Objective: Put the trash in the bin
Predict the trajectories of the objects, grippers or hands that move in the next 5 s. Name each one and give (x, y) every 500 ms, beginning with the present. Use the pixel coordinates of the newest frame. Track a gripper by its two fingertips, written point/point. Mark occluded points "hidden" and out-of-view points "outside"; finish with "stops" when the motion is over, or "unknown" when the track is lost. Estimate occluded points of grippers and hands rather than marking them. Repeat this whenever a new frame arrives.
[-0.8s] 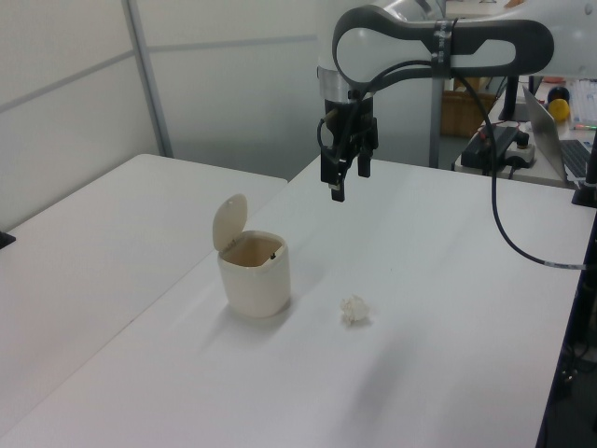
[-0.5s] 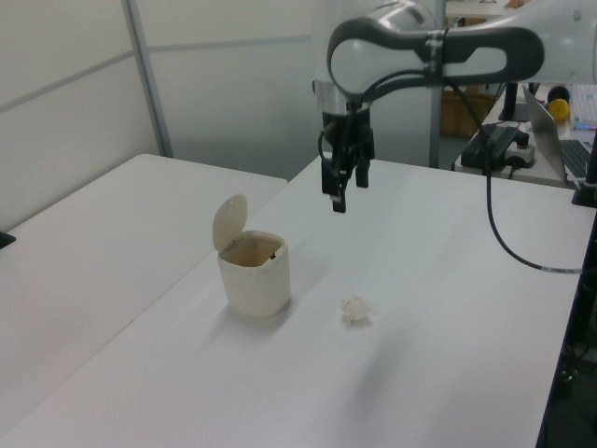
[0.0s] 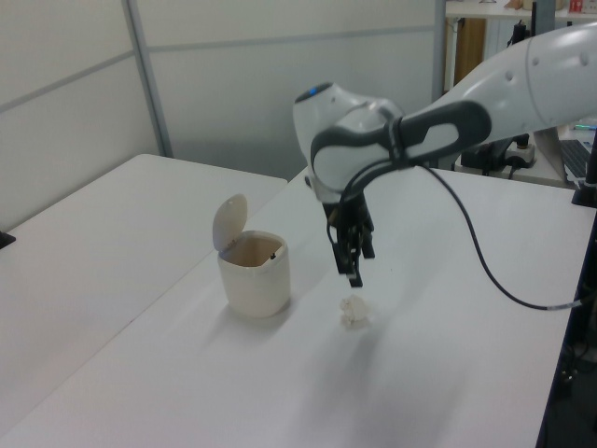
crumpled white paper: (354, 310) (354, 309) (354, 305) (337, 267) (294, 224) (265, 221) hidden hidden hidden hidden hidden
gripper: (370, 257)/(358, 284) (364, 290)/(354, 319) (361, 301)/(354, 323) (345, 276)/(340, 290) (281, 200)/(273, 215) (269, 216)/(254, 238) (293, 198)/(267, 221) (355, 170)/(328, 193) (377, 173)/(351, 196) (372, 171)/(346, 195) (372, 171)/(346, 194)

